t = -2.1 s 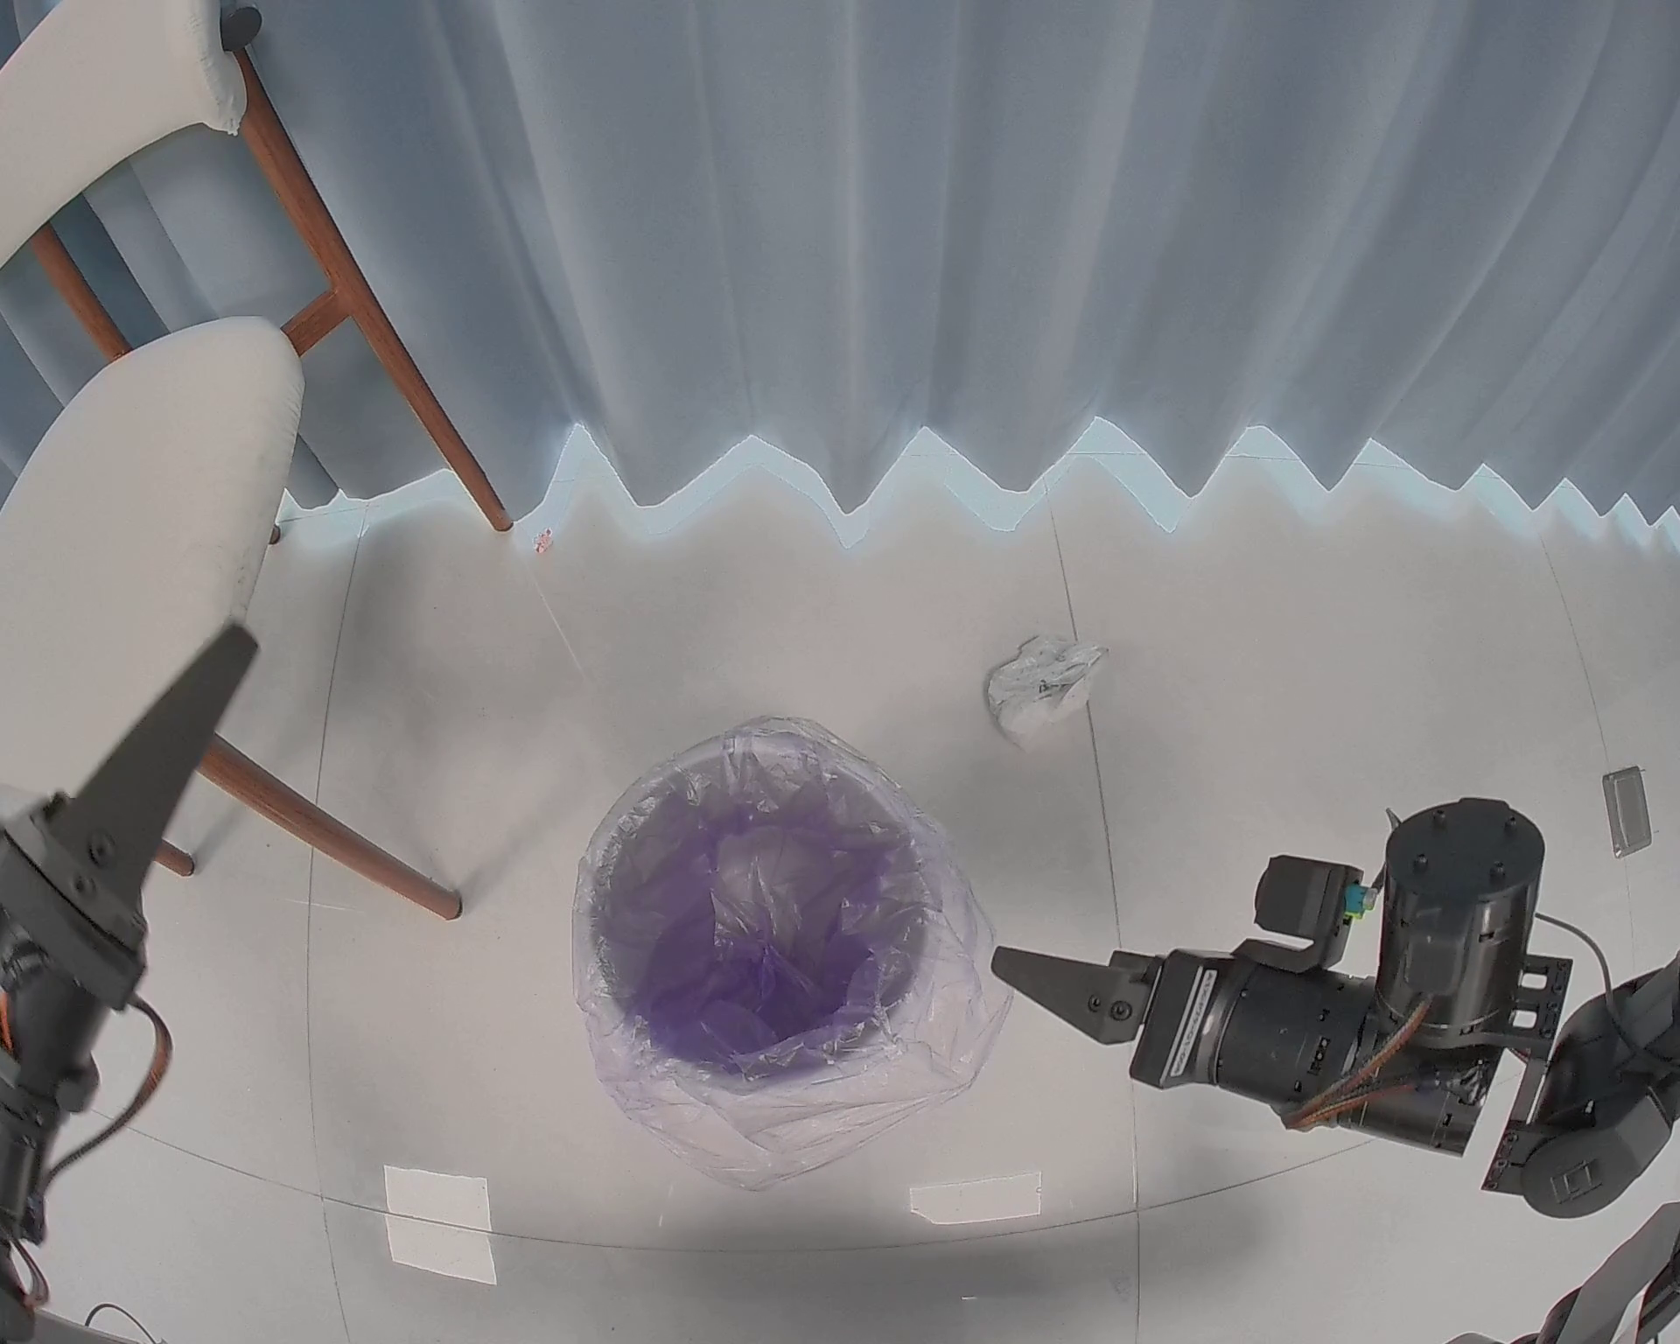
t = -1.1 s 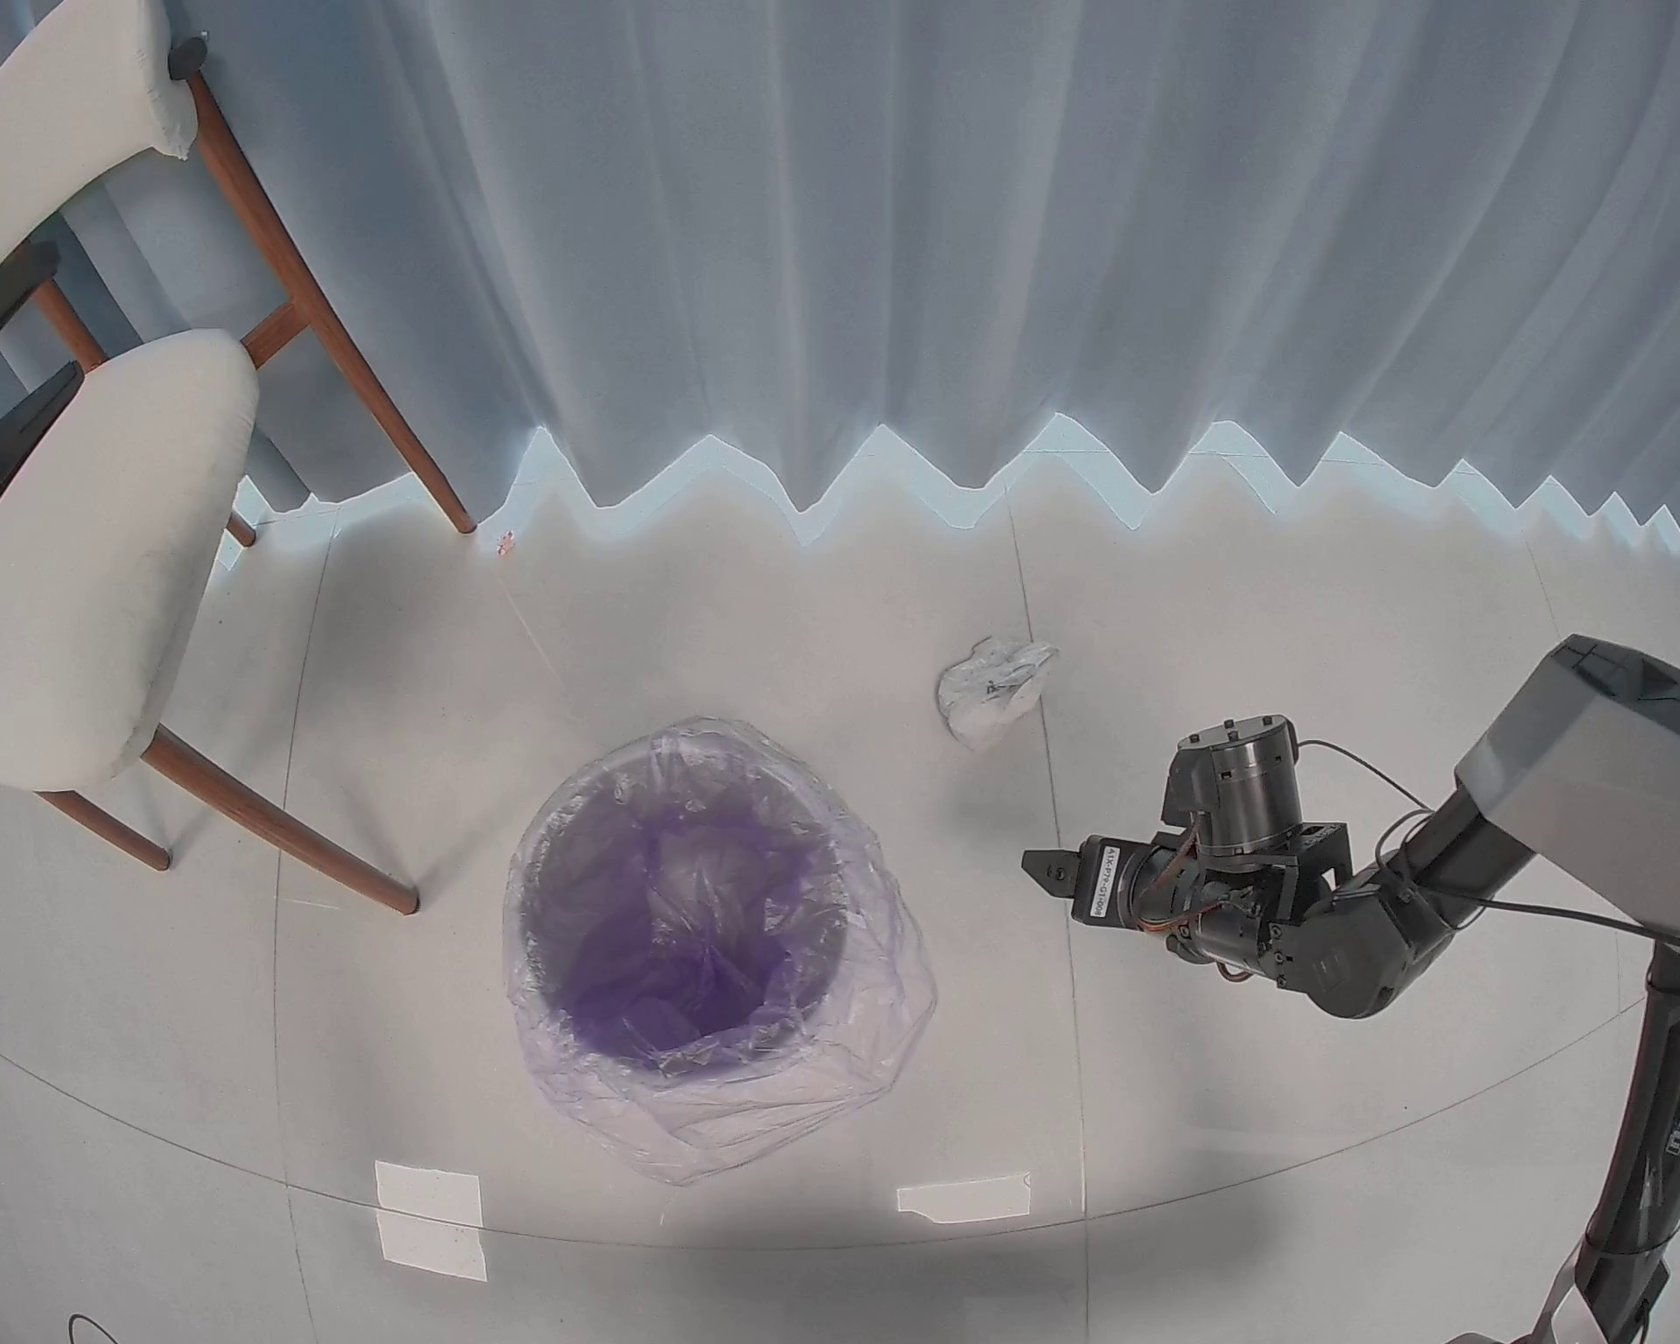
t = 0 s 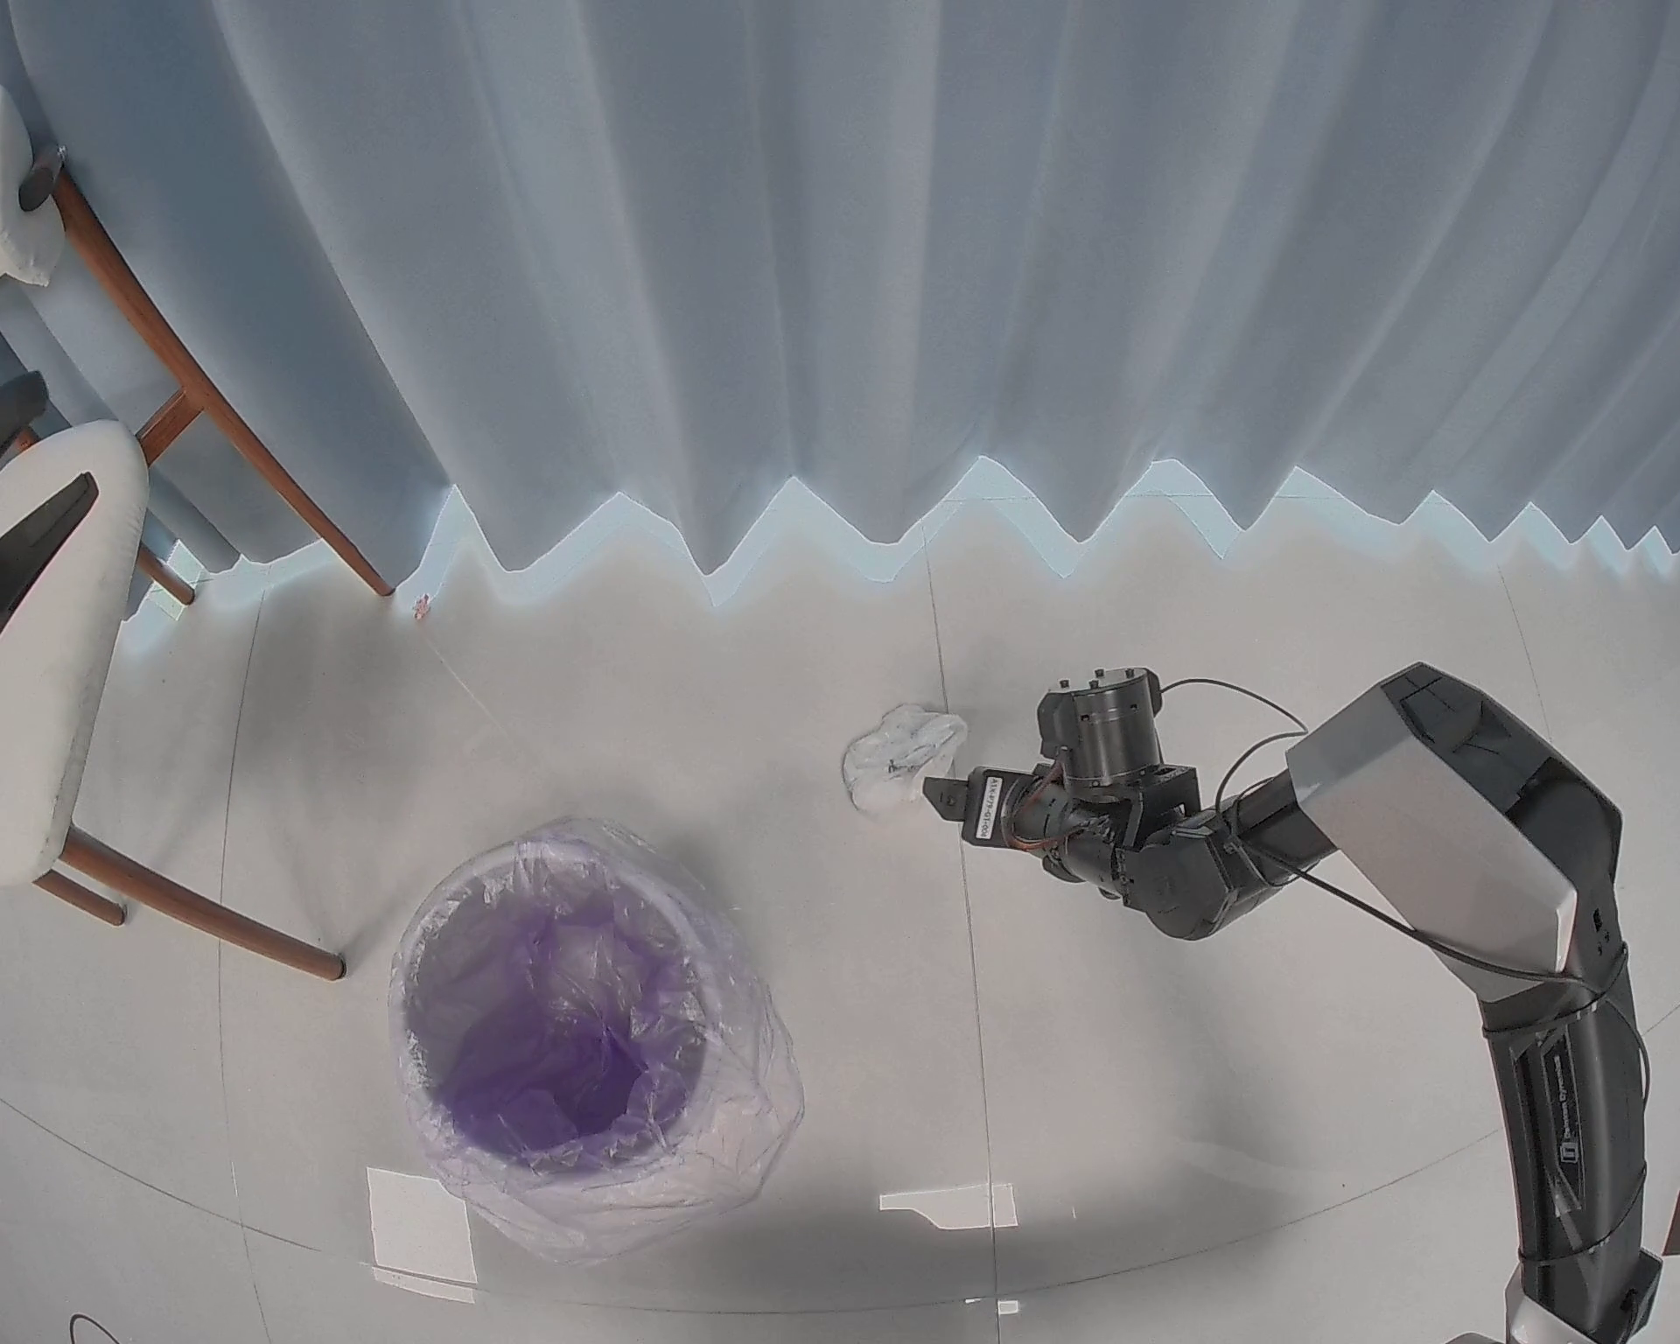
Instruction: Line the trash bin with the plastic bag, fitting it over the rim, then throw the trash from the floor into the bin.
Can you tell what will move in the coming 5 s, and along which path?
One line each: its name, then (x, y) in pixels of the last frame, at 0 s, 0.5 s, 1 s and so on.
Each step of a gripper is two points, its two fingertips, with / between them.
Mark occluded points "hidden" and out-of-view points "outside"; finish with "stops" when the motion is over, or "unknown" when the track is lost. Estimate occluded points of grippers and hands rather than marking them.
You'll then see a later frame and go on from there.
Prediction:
crumpled white plastic trash: (903, 756) (906, 816) (918, 824) (922, 827) (963, 856) (992, 870) (970, 877) (949, 880) (955, 896) (972, 905) (962, 1005)
robot's left gripper: (84, 478)/(28, 390) (86, 453)/(16, 360) (91, 458)/(18, 365) (92, 470)/(17, 379) (69, 477)/(5, 390) (72, 475)/outside (85, 468)/(14, 381) (96, 485)/(21, 401) (102, 491)/(24, 408) (99, 487)/(18, 404) (91, 476)/outside
robot's right gripper: (933, 790)/(1039, 801) (904, 790)/(1003, 823) (972, 968)/(980, 971) (975, 841)/(982, 843) (1008, 898)/(1021, 898) (992, 876)/(1102, 889) (987, 833)/(1087, 856) (949, 850)/(1045, 876) (985, 872)/(992, 874) (1009, 863)/(1017, 865) (991, 874)/(1002, 876)

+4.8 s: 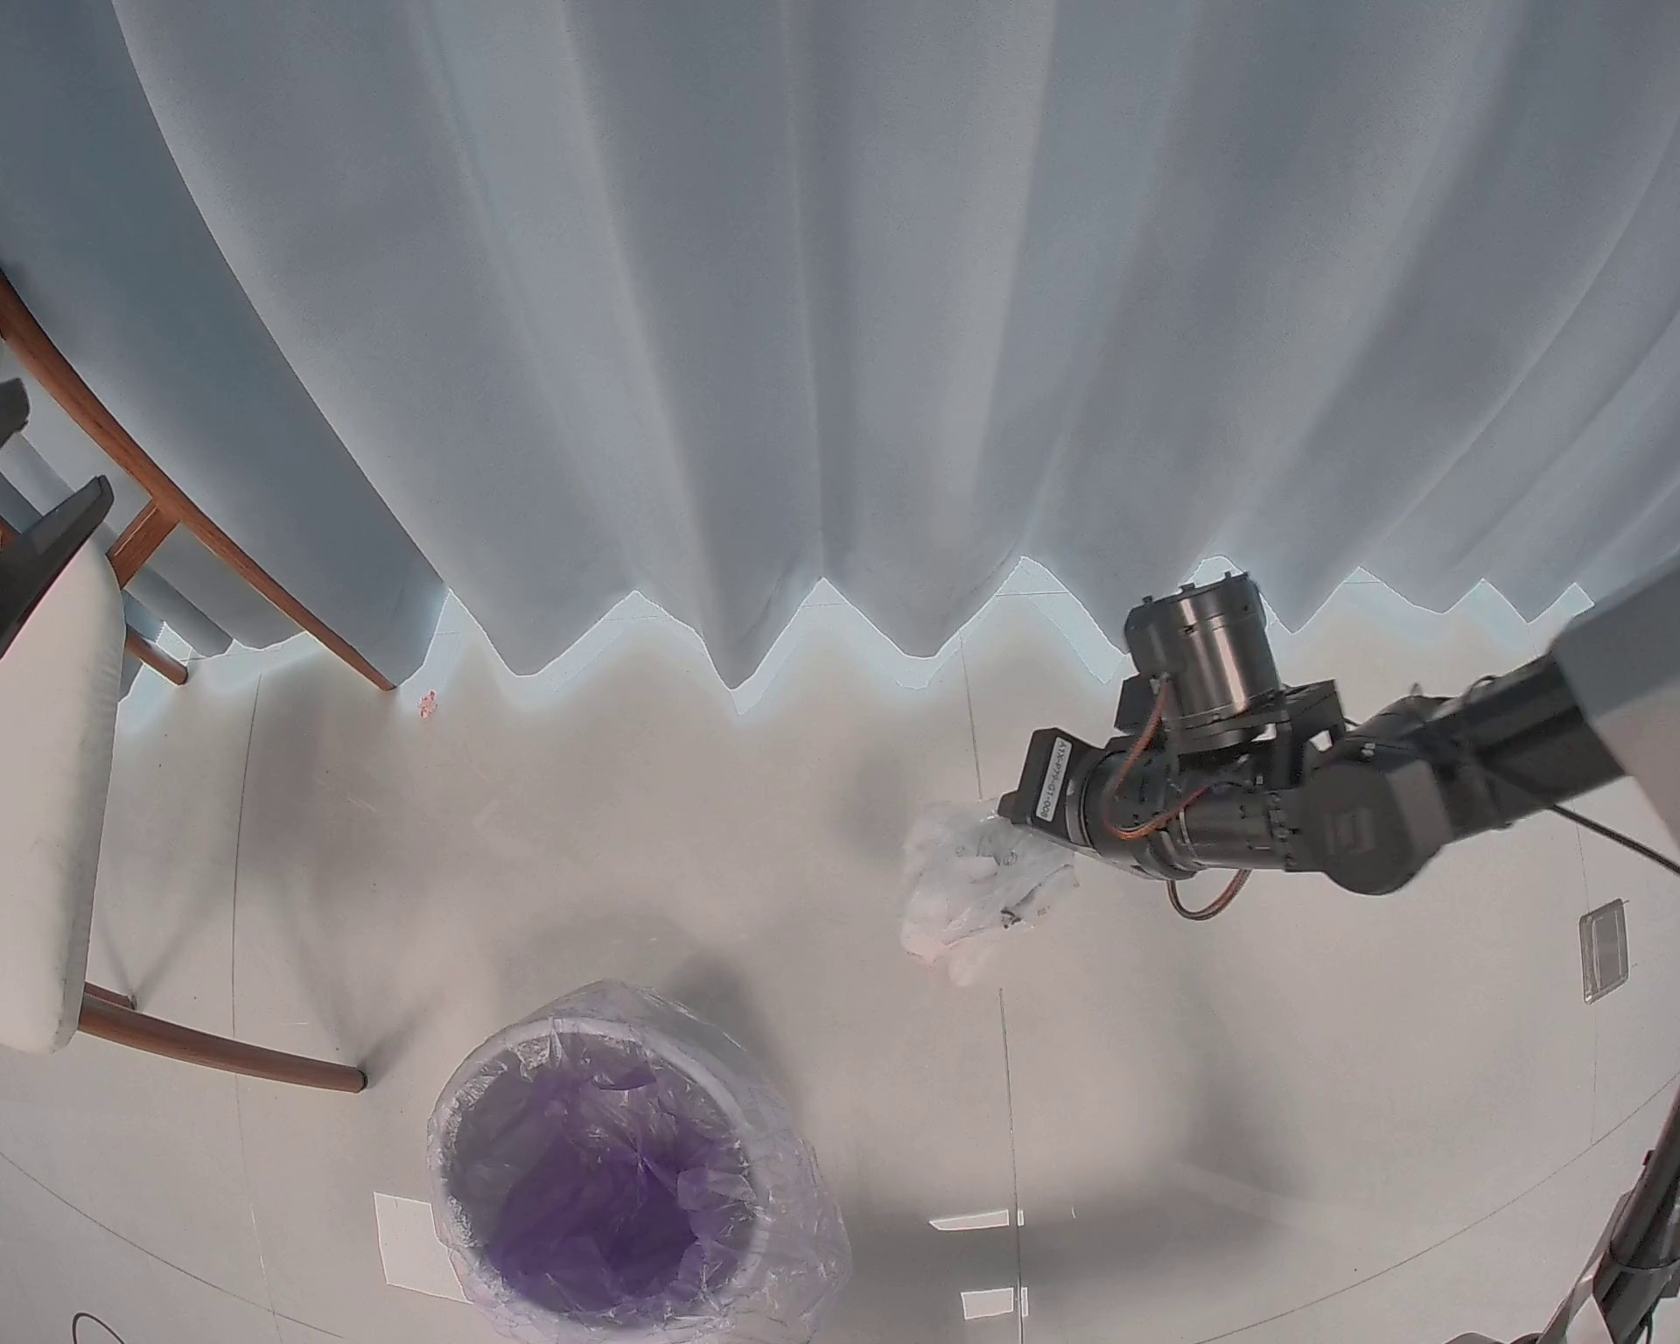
crumpled white plastic trash: (982, 887) (932, 1181) (635, 1231) (554, 1242) (621, 1157) (650, 1123) stops
robot's left gripper: (96, 481)/(6, 399) (85, 478)/outside (82, 478)/outside (68, 460)/outside (63, 453)/outside (65, 504)/outside (11, 913)/outside (99, 1032)/(142, 1146) (56, 1109)/(169, 1150) (97, 1134)/(220, 1196) (88, 1132)/(211, 1197)
robot's right gripper: (1010, 814)/(1018, 818) (938, 1072)/(949, 1070) (628, 1153)/(639, 1150) (538, 1162)/(550, 1159) (466, 1182)/(619, 1154) (720, 981)/(900, 948) (1442, 751)/(1518, 756) (1627, 1001)/outside (1612, 1089)/outside (1591, 1115)/(1677, 1064) (1589, 1117)/(1676, 1068)

